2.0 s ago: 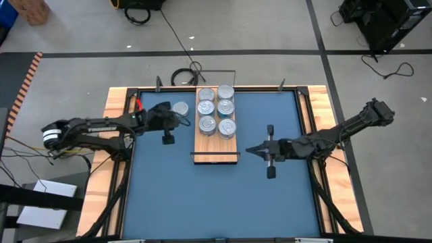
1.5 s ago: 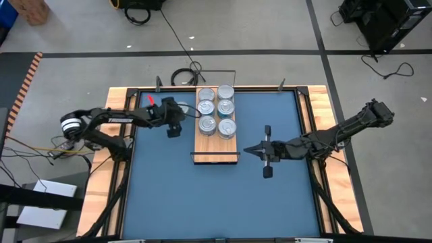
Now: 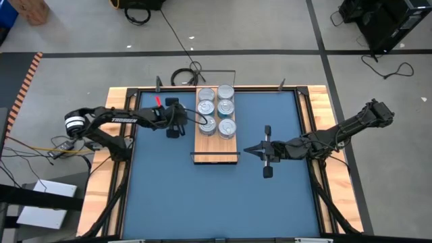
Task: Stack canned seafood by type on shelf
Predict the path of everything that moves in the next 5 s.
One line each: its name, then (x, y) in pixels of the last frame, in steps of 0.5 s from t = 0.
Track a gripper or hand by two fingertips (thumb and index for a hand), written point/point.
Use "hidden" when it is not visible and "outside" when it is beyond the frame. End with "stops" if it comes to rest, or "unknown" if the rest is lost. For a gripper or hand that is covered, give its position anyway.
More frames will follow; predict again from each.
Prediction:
silver seafood can: (180, 109) (180, 110) (180, 111) hidden hidden hidden (175, 123) (175, 124) (174, 132) (171, 147) (169, 155)
robot's left gripper: (180, 115)/(180, 115) (179, 121)/(179, 121) (181, 118)/(181, 120) (180, 117)/(180, 120) (179, 120)/(179, 121) (175, 124)/(175, 124) (176, 124)/(176, 124) (178, 115)/(178, 115) (177, 125)/(177, 125) (173, 144)/(173, 144) (170, 157)/(170, 157)

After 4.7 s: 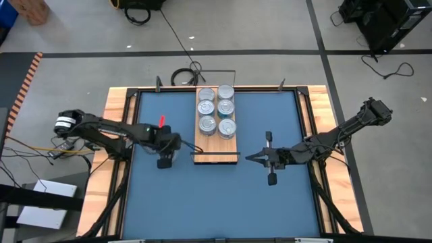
silver seafood can: (169, 154) (169, 155) (172, 160) (176, 166) (180, 172) (181, 178) (182, 182) (184, 182) (196, 184) (203, 184) (204, 184)
robot's left gripper: (172, 150)/(172, 150) (172, 155)/(172, 155) (172, 154)/(172, 154) (172, 161)/(172, 161) (180, 178)/(180, 178) (185, 189)/(185, 189) (174, 186)/(174, 186) (171, 182)/(171, 182) (187, 188)/(187, 188) (196, 191)/(196, 191) (200, 194)/(199, 197)
robot's right gripper: (246, 159)/(246, 159) (246, 159)/(246, 159) (246, 159)/(246, 159) (246, 159)/(246, 159) (245, 166)/(245, 166) (223, 186)/(223, 186) (214, 199)/(214, 199) (210, 197)/(210, 197) (212, 198)/(211, 195) (214, 198)/(213, 189) (215, 197)/(214, 188)

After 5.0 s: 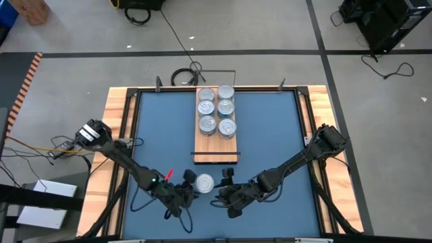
silver seafood can: (204, 184) (204, 182) (207, 182) (210, 182) stops
robot's left gripper: (200, 194)/(199, 197) (201, 188)/(200, 191) (203, 191)/(203, 191) (210, 191)/(210, 191) (212, 191)/(212, 191) (213, 193)/(213, 194) (202, 191)/(201, 194) (195, 181)/(195, 181) (195, 176)/(195, 184) (201, 176)/(201, 188) (202, 180)/(201, 192)

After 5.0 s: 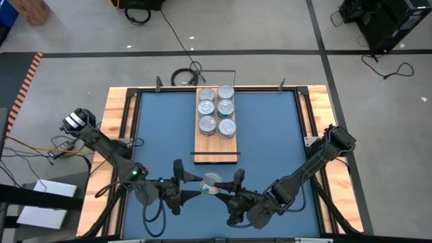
silver seafood can: (211, 184) (211, 184) (210, 185) (208, 173) (204, 143) (200, 113) (200, 92) (204, 90) stops
human hand: outside outside outside outside outside outside outside (174, 240)/(175, 237) (181, 237)/(179, 230) stops
robot's left gripper: (202, 180)/(201, 192) (205, 178)/(204, 191) (207, 181)/(206, 189) (206, 181)/(204, 188) (196, 152)/(197, 159) (192, 112)/(193, 119) (196, 86)/(196, 93) (204, 84)/(204, 90) (204, 88)/(204, 94) (203, 89)/(202, 96) (201, 90)/(200, 98)
robot's right gripper: (214, 193)/(215, 186) (214, 194)/(215, 187) (214, 195)/(215, 188) (214, 196)/(215, 187) (218, 197)/(220, 185) (221, 177)/(221, 176) (230, 146)/(230, 146) (237, 138)/(237, 138) stops

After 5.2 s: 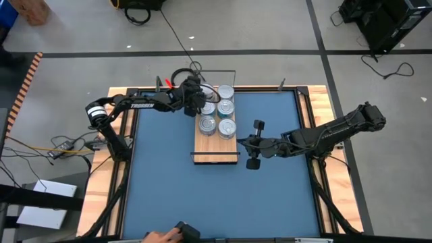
robot's left gripper: (202, 89)/(201, 96) (200, 91)/(199, 98) (201, 87)/(201, 94) (200, 93)/(200, 95) (200, 100)/(200, 101) (196, 105)/(196, 106) (194, 110)/(194, 110) (189, 111)/(189, 112) (191, 116)/(191, 116) (177, 120)/(177, 120) (167, 123)/(167, 124)
robot's right gripper: (237, 141)/(237, 141) (237, 142)/(237, 142) (236, 143)/(236, 143) (234, 142)/(234, 142) (237, 131)/(237, 131) (249, 124)/(249, 124) (257, 123)/(257, 123) (264, 126)/(264, 126) (269, 128)/(269, 128) stops

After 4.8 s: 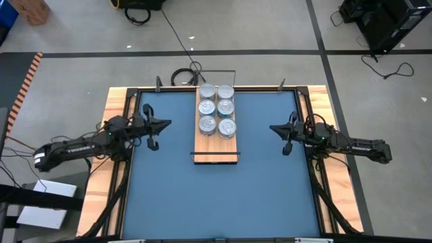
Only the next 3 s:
robot's left gripper: (172, 122)/(172, 122) (167, 129)/(167, 129) stops

